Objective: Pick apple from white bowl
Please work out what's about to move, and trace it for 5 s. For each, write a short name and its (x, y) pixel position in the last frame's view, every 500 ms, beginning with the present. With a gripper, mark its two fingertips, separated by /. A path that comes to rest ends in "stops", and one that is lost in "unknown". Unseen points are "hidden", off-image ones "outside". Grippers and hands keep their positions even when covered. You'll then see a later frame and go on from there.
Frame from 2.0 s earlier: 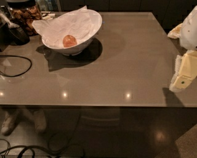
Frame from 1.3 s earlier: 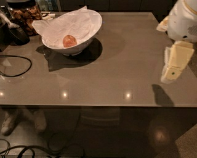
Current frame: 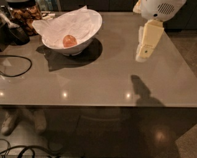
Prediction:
robot gripper: (140, 60)/(142, 41) (125, 43)/(127, 24) (113, 36)/(114, 18) (103, 34)/(104, 17) (96, 31)/(97, 15) (89, 31)/(90, 16) (81, 31)/(80, 17) (76, 31)/(76, 18) (73, 32)/(74, 20) (72, 34)/(73, 22) (71, 37)/(72, 25)

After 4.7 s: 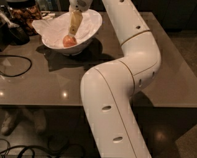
robot gripper: (71, 35)/(72, 23) (71, 37)/(72, 26) (71, 39)/(72, 28) (70, 42)/(71, 30) (70, 44)/(70, 32) (69, 46)/(70, 34) (69, 48)/(70, 36) (70, 49)/(70, 37) (71, 50)/(71, 39) (71, 50)/(71, 40) (71, 50)/(71, 41)

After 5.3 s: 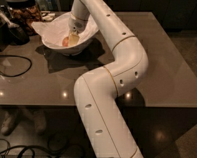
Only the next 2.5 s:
red apple: (69, 43) (68, 41) (65, 32) (61, 27) (58, 22) (55, 18)
robot gripper: (71, 50)/(71, 42) (70, 47)/(70, 39) (66, 39)/(66, 29) (63, 35)/(63, 24) (60, 31)/(60, 18) (58, 28)/(58, 14)

